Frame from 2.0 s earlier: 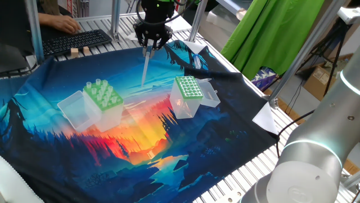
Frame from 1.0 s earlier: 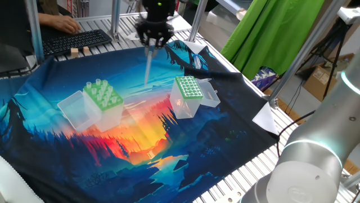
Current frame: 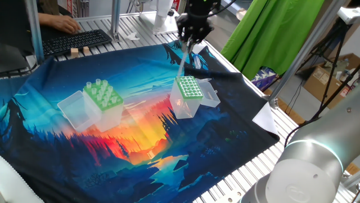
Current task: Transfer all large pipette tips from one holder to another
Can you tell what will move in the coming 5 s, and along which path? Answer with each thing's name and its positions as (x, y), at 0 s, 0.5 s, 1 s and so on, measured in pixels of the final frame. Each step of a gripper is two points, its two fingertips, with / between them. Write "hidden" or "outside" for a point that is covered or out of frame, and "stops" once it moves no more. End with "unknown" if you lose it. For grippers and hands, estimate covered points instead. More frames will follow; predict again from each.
large clear pipette tip: (182, 63) (191, 62) (197, 61) (198, 61) (198, 61) (199, 61) (199, 62) (203, 63) (209, 65) (209, 68) (208, 70)
gripper: (186, 50)/(188, 50) (195, 48)/(198, 48) (201, 47)/(203, 47) (201, 47)/(203, 47) (201, 47)/(203, 47) (201, 47)/(204, 47) (201, 47)/(204, 47) (205, 44)/(207, 44) (216, 49)/(219, 49) (214, 55)/(216, 55) (211, 59)/(214, 59)

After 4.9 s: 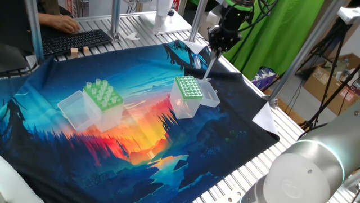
large clear pipette tip: (209, 69) (207, 72) (207, 75) (206, 77) (206, 78) (205, 79) (203, 80) (201, 80) (201, 81) (201, 81) (204, 89)
gripper: (211, 58)/(214, 59) (210, 61)/(212, 61) (210, 64)/(212, 64) (210, 65)/(212, 65) (210, 66)/(212, 66) (210, 67)/(212, 67) (208, 68)/(210, 68) (206, 68)/(208, 68) stops

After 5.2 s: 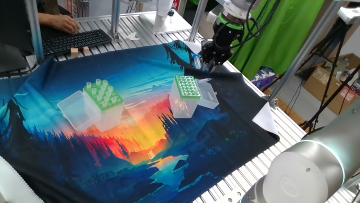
gripper: (203, 70)/(208, 71) (204, 69)/(204, 69) (204, 67)/(204, 67) (204, 68)/(204, 68) (205, 68)/(205, 68) (205, 67)/(205, 67) (202, 67)/(202, 67) (183, 71)/(183, 71) (170, 70)/(170, 70) stops

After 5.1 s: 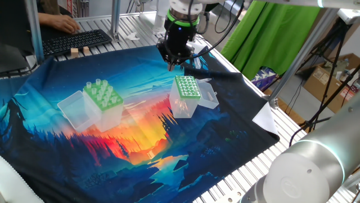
gripper: (170, 69)/(170, 69) (169, 70)/(169, 70) (164, 73)/(164, 73) (150, 82)/(150, 82) (139, 90)/(139, 90) (129, 94)/(129, 94) (128, 95)/(128, 95) (128, 95)/(128, 95) (127, 95)/(127, 95) (126, 95)/(126, 95) (116, 95)/(121, 97)

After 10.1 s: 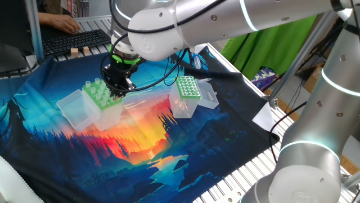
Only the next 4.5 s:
large clear pipette tip: (112, 109) (113, 108) (113, 107) (113, 105) (112, 100) (112, 93) (113, 88) (117, 83) (120, 78) (127, 76)
gripper: (112, 97)/(114, 98) (112, 97)/(114, 98) (113, 96)/(115, 97) (114, 92)/(116, 94) (111, 86)/(114, 88) (112, 79)/(114, 81) (112, 71)/(115, 73) (115, 65)/(117, 66) (119, 62)/(121, 63) (127, 60)/(130, 61)

